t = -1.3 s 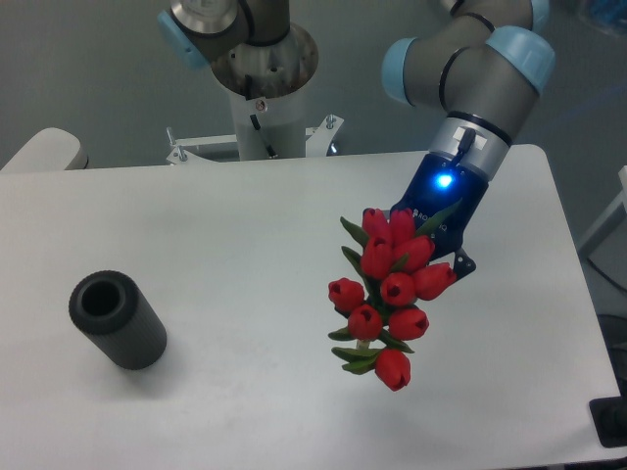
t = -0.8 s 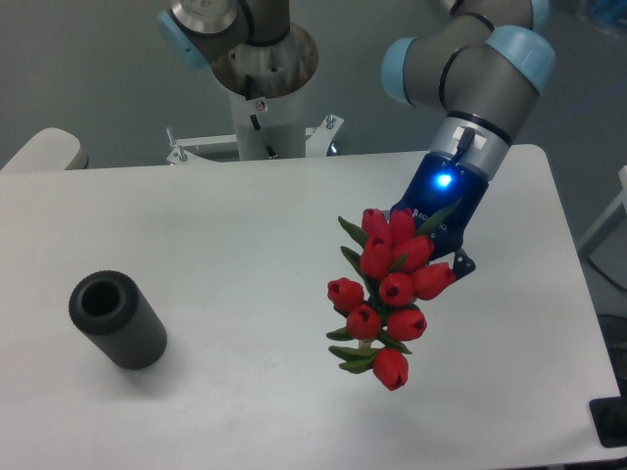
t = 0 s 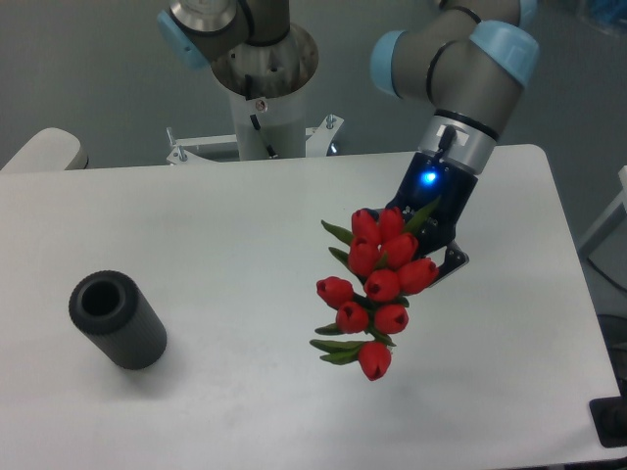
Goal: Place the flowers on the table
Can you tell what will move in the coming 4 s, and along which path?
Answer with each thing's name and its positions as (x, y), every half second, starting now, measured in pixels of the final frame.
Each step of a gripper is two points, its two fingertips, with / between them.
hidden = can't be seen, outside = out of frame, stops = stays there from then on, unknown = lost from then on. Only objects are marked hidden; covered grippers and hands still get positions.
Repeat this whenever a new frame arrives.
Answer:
red tulip bouquet: (375, 287) (348, 284) (319, 288) (308, 280) (291, 281) (285, 270) stops
gripper: (389, 312)/(369, 301) (382, 293)/(365, 284) (354, 286)/(342, 276) (337, 275)/(327, 264) (316, 281)/(307, 269) (328, 302)/(303, 266) (379, 332)/(344, 296) (419, 362)/(375, 321) (428, 381)/(376, 340)

